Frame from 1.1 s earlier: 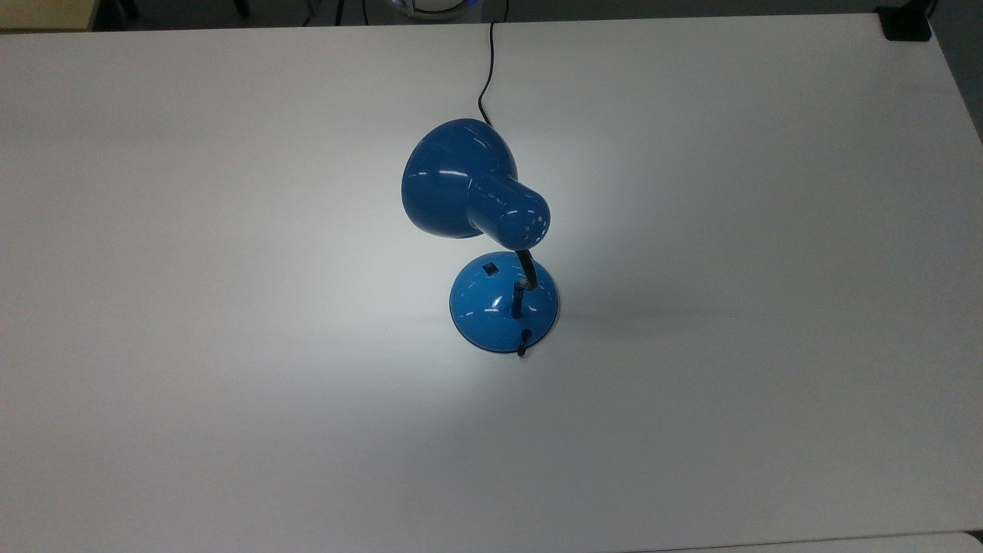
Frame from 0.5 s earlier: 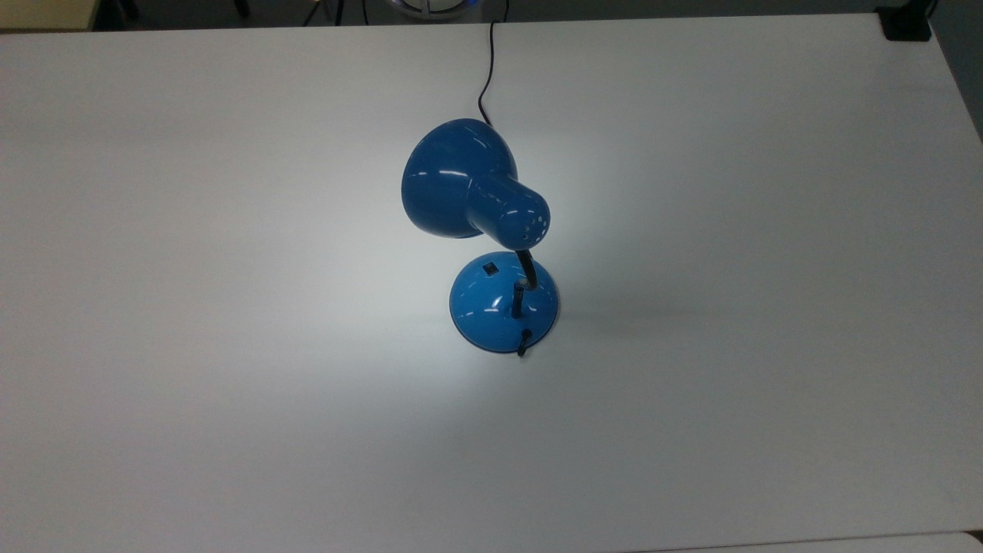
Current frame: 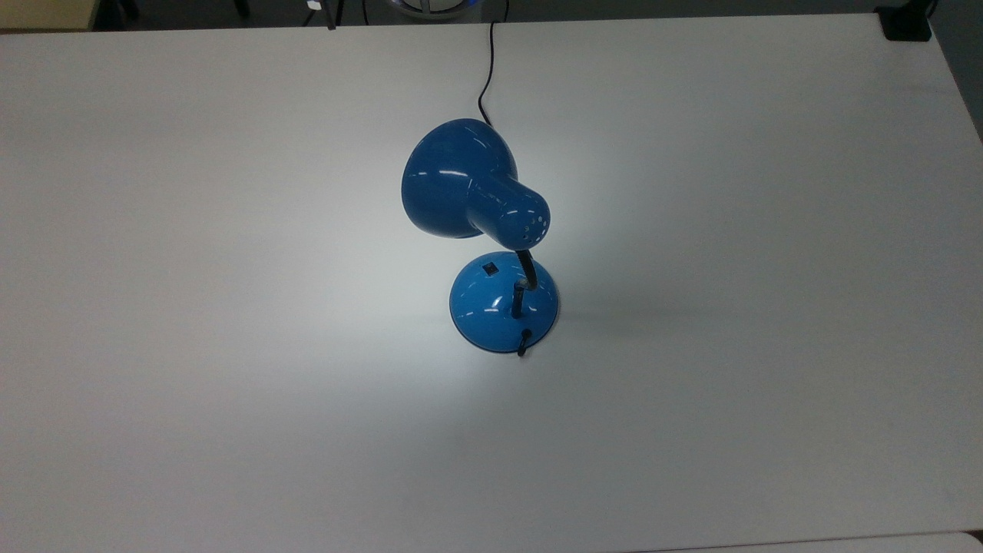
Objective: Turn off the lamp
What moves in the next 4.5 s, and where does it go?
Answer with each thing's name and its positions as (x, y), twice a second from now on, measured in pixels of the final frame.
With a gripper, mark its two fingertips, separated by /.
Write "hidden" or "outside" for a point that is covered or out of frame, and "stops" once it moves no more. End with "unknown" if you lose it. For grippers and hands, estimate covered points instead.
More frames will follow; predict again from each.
gripper: (336, 24)/(419, 9) (346, 60)/(417, 36) (388, 115)/(396, 112) (427, 164)/(428, 164) (478, 214)/(479, 214) (492, 252)/(493, 252) (493, 266)/(494, 266) (493, 266)/(494, 266) (486, 217)/(487, 217) (414, 90)/(450, 81)

